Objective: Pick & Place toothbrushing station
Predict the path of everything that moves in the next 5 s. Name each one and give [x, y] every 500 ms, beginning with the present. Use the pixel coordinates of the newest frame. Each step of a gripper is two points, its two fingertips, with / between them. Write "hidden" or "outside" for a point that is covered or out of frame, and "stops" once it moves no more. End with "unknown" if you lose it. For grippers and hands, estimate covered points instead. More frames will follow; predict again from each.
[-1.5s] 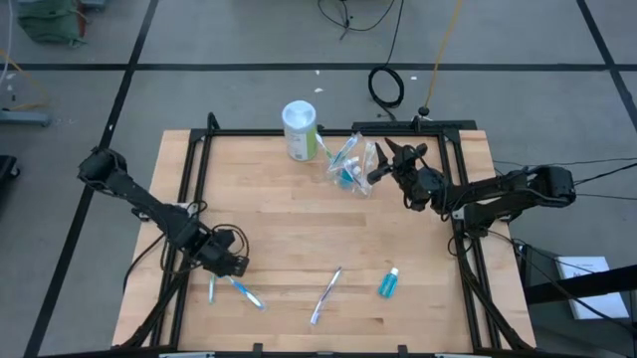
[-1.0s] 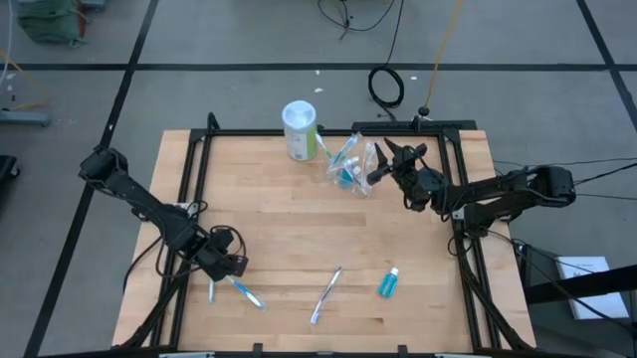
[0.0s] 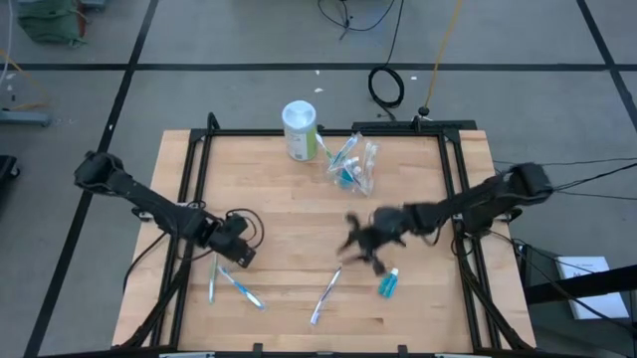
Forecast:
purple and white toothbrush: [325, 295] [325, 295] [325, 295] [312, 267] [302, 244] [297, 229] [296, 230] [297, 228] [300, 213] [312, 170] [321, 159]
robot's left gripper: [241, 247]/[247, 252] [264, 238]/[268, 244] [269, 237]/[272, 244] [284, 235]/[282, 244] [298, 215]/[297, 225] [301, 216]/[300, 227] [301, 224]/[299, 234] [300, 227]/[300, 228] [301, 213]/[301, 214] [314, 167]/[314, 167] [324, 152]/[324, 152]
robot's right gripper: [341, 261]/[337, 252] [333, 290]/[328, 282] [335, 290]/[331, 284] [328, 272]/[327, 270] [313, 228]/[312, 226] [310, 224]/[310, 222] [310, 223]/[309, 221] [310, 223]/[309, 221] [315, 209]/[315, 201] [338, 181]/[341, 173] [343, 187]/[345, 179]

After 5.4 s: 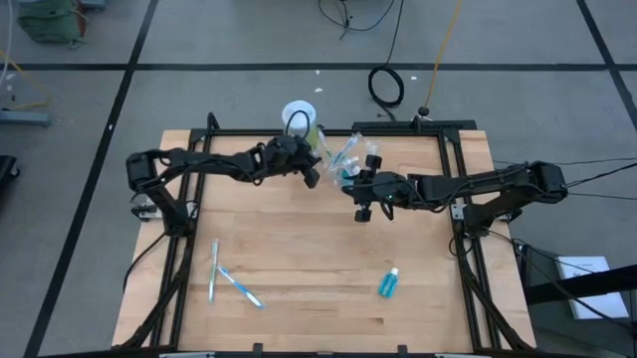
robot's left gripper: [320, 157]/[321, 158] [319, 160]/[320, 162] [313, 155]/[318, 164] [293, 155]/[297, 165] stops
robot's right gripper: [343, 187]/[345, 179] [343, 187]/[344, 179] [337, 180]/[339, 172] [317, 204]/[319, 196] [336, 182]/[340, 177] [333, 161]/[337, 156] [334, 159]/[339, 151] [342, 162]/[342, 162] [368, 154]/[369, 154] [378, 154]/[380, 153] [381, 158]/[389, 154]

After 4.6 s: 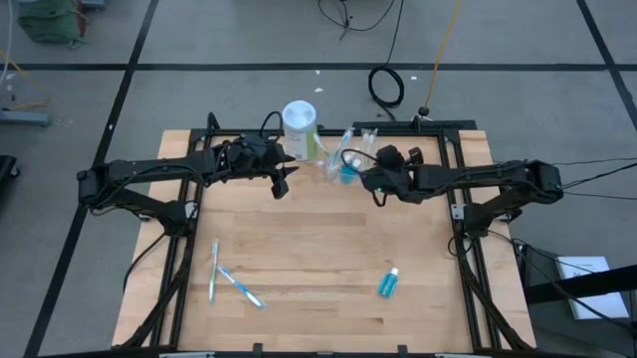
robot's left gripper: [295, 159]/[298, 167] [295, 159]/[298, 167] [306, 164]/[308, 172] [346, 177]/[348, 186] [357, 162]/[360, 170] [348, 144]/[353, 150] [335, 135]/[341, 141] [315, 128]/[321, 134] [342, 140]/[346, 148] [349, 140]/[354, 151] [349, 135]/[355, 149]

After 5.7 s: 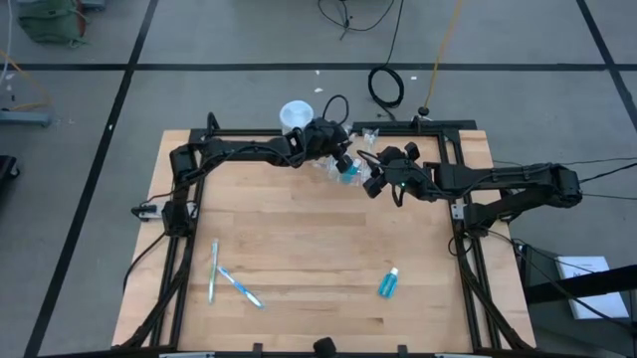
robot's left gripper: [348, 138]/[351, 142] [333, 137]/[333, 138] [319, 137]/[319, 138] [324, 146]/[324, 146] [324, 148]/[325, 149] [324, 147]/[325, 148] [319, 140]/[325, 148] [297, 128]/[303, 137] [272, 129]/[277, 137] [274, 153]/[278, 161] [279, 156]/[283, 164]
robot's right gripper: [369, 162]/[377, 154] [369, 162]/[377, 155] [369, 165]/[377, 157] [368, 165]/[377, 157] [368, 165]/[377, 158] [368, 165]/[377, 158] [369, 165]/[377, 158] [365, 171]/[373, 163] [357, 194]/[363, 185] [371, 250]/[378, 244] [385, 277]/[395, 276]

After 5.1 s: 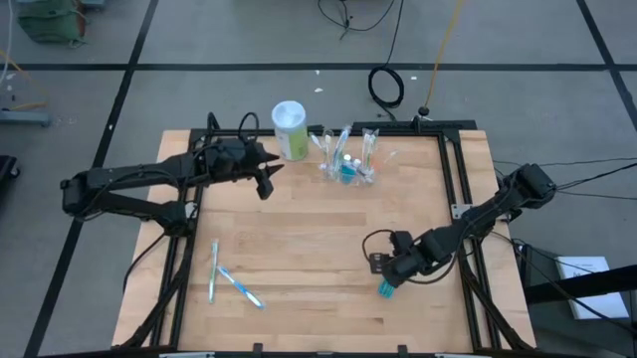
small blue mouthwash bottle: [388, 283] [388, 283] [389, 284] [386, 281] [372, 257] [351, 207] [346, 175] [353, 166] [353, 171] stops
robot's right gripper: [383, 271]/[394, 271] [393, 272]/[404, 275] [388, 272]/[398, 275] [390, 269]/[395, 270] [363, 241]/[367, 240] [338, 189]/[341, 187] [346, 162]/[350, 160] [357, 151]/[361, 149] [351, 158]/[356, 156] [350, 166]/[355, 164] [347, 170]/[356, 165]

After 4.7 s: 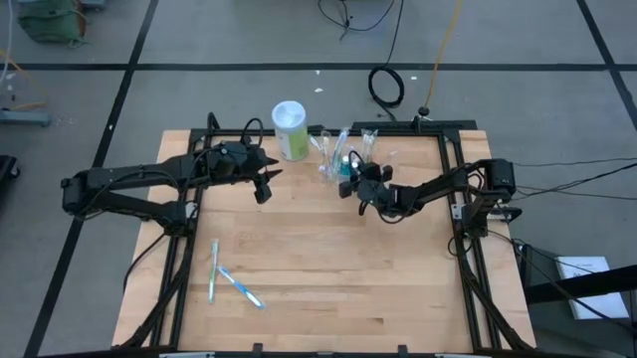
green and white toothbrush: [213, 271] [213, 271] [213, 271] [213, 271] [213, 271] [213, 271] [213, 271] [223, 254] [246, 211] [288, 178] [332, 157]
blue and white toothbrush: [241, 287] [241, 287] [241, 287] [241, 287] [241, 287] [241, 287] [241, 287] [246, 287] [259, 287] [267, 286] [267, 286]
robot's left gripper: [278, 162]/[282, 170] [278, 162]/[281, 170] [276, 166]/[279, 174] [255, 213]/[259, 219] [221, 237]/[228, 240] [210, 253]/[218, 254] [203, 258]/[211, 260] [215, 257]/[216, 258] [249, 217]/[250, 218] [301, 180]/[301, 180] [334, 154]/[334, 154]
robot's right gripper: [349, 167]/[355, 165] [346, 166]/[357, 161] [345, 176]/[354, 167] [340, 190]/[347, 179] [342, 165]/[350, 155] [346, 152]/[355, 143] [345, 153]/[354, 144] stops

